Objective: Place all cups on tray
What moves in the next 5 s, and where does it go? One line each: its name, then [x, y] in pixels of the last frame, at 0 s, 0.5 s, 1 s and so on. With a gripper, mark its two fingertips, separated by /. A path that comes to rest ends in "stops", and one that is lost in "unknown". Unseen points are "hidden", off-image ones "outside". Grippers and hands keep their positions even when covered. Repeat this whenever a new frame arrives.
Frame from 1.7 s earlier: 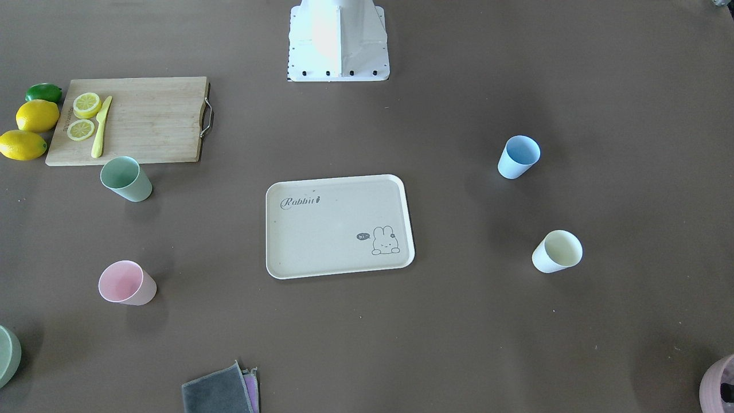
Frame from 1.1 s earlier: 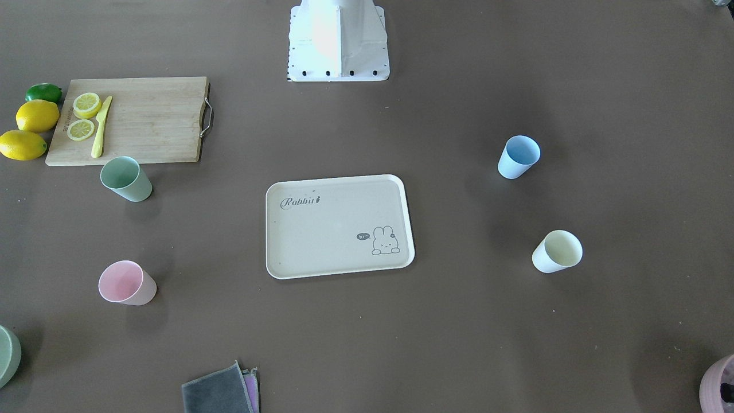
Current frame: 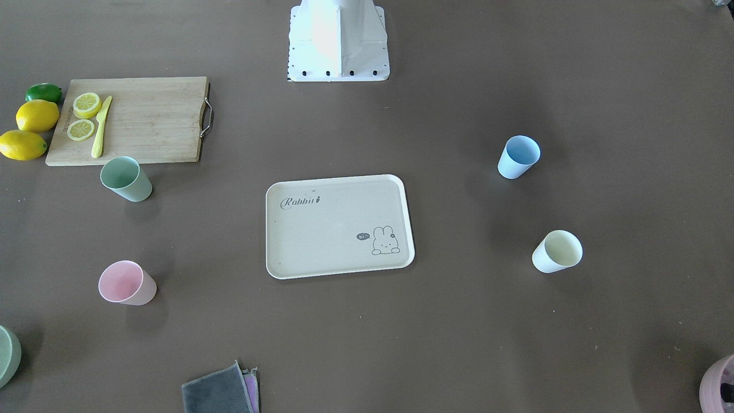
robot's left gripper: outside outside outside outside outside outside outside/[732, 172] outside/[714, 191] outside/[697, 205] stops
robot's right gripper: outside outside outside outside outside outside outside outside [16, 198]/outside [97, 190]/[53, 199] [118, 178]/[76, 187]

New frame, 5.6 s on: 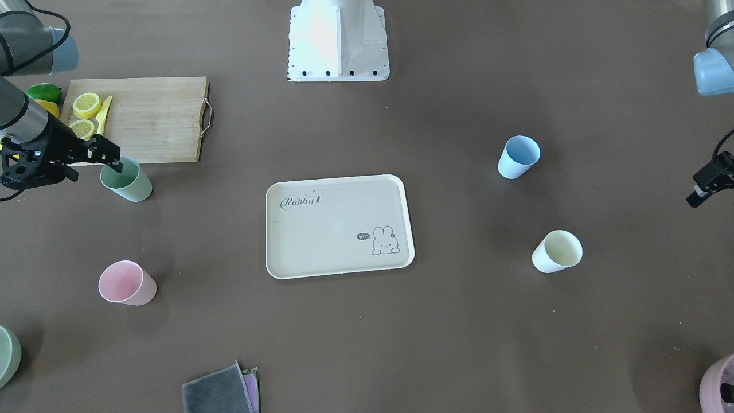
green cup: [126, 179] [127, 174] [127, 170] [130, 169] [135, 172] [164, 172] [198, 171] [225, 170] [249, 172] [290, 185] [299, 192]
blue cup: [518, 157] [518, 157] [518, 157] [518, 157] [518, 157] [518, 157] [518, 157] [510, 153] [491, 149] [458, 161] [434, 168]
robot's left gripper: outside/[692, 204] [715, 209]/[671, 203] [686, 206]/[643, 198] [637, 187]/[598, 180] [590, 164]/[555, 155] [561, 159]/[527, 149] [546, 160]/[519, 153] [530, 160]/[527, 160] [504, 154]/[503, 154] [470, 166]/[469, 166] [449, 173]/[448, 173]
robot's right gripper: [120, 170]/[79, 178] [120, 174]/[88, 180] [113, 174]/[111, 174] [106, 168]/[105, 169] [116, 174]/[114, 174] [146, 174]/[144, 174] [179, 173]/[178, 174] [205, 171]/[204, 171] [234, 173]/[233, 174] [276, 186]/[275, 186] [288, 193]/[287, 193]

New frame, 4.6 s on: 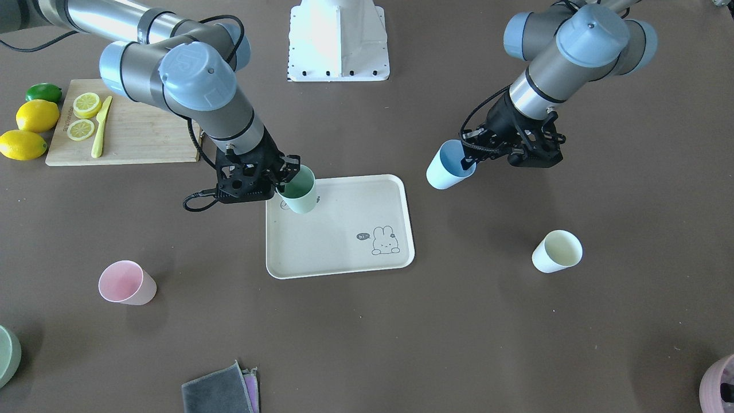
blue cup: [451, 164] [430, 169] [413, 175] [401, 182] [390, 189] [382, 195] stops
pink cup: [127, 282] [127, 282] [127, 282] [127, 282] [127, 282] [127, 282] [127, 282] [127, 282] [131, 281] [145, 275] [169, 268]
robot's left gripper: [465, 167]/[464, 167] [446, 175]/[445, 175] [419, 172]/[418, 172] [395, 182]/[394, 182] [400, 194]/[393, 195] [413, 182]/[379, 184] [441, 158]/[398, 158] [492, 149]/[445, 147] [556, 158]/[506, 154] [607, 173]/[555, 167] [627, 215]/[579, 208]
robot's right gripper: [281, 189]/[280, 189] [288, 194]/[285, 194] [286, 203]/[266, 204] [249, 219]/[203, 220] [158, 250]/[107, 251] [84, 276]/[30, 276] [105, 276]/[54, 278] [115, 278]/[67, 280] [121, 277]/[95, 279] [127, 275]/[125, 275] [155, 269]/[153, 269]

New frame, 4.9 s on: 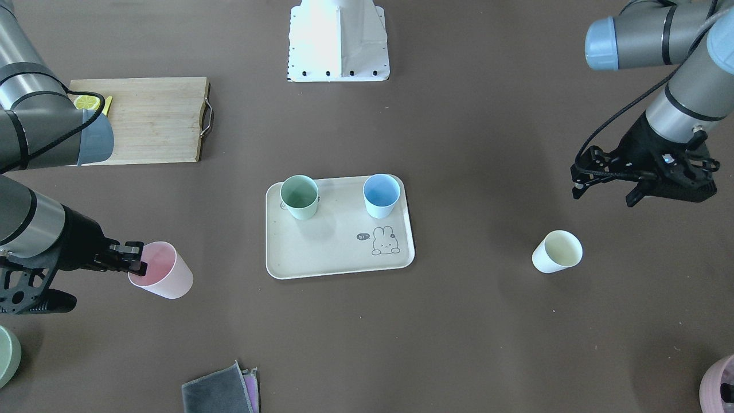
pink cup: [161, 270] [198, 263] [235, 256] [267, 250] [282, 246] [298, 241] stops
cream cup: [557, 251] [557, 251] [557, 251] [551, 252] [520, 255] [488, 258] [448, 247] [408, 235] [386, 228] stops
robot's left gripper: [626, 203]/[576, 196] [625, 244]/[580, 239] [605, 259]/[564, 254] [585, 257]/[558, 253] [554, 259]/[553, 259] [504, 260]/[502, 260] [464, 251]/[463, 251] [420, 237]/[418, 237] [400, 228]/[393, 228] [420, 229]/[385, 230] [525, 239]/[474, 234]
robot's right gripper: [145, 270]/[143, 270] [197, 263]/[196, 263] [230, 258]/[228, 258] [252, 251]/[250, 251] [266, 250]/[265, 250] [282, 241]/[281, 241] [288, 242]/[274, 242] [271, 267]/[223, 267] [228, 287]/[177, 289] [175, 297]/[123, 297] [80, 283]/[26, 287]

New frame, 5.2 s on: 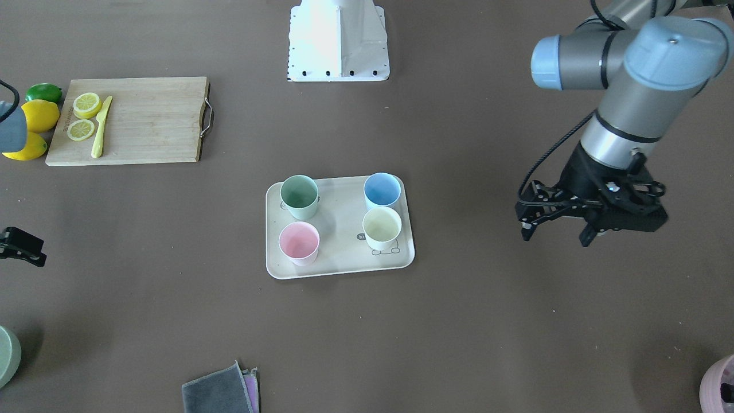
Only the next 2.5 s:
robot's left gripper: [576, 242]/[522, 236] [712, 235]/[654, 230] outside outside stops
robot's right gripper: [45, 263]/outside outside outside outside stops

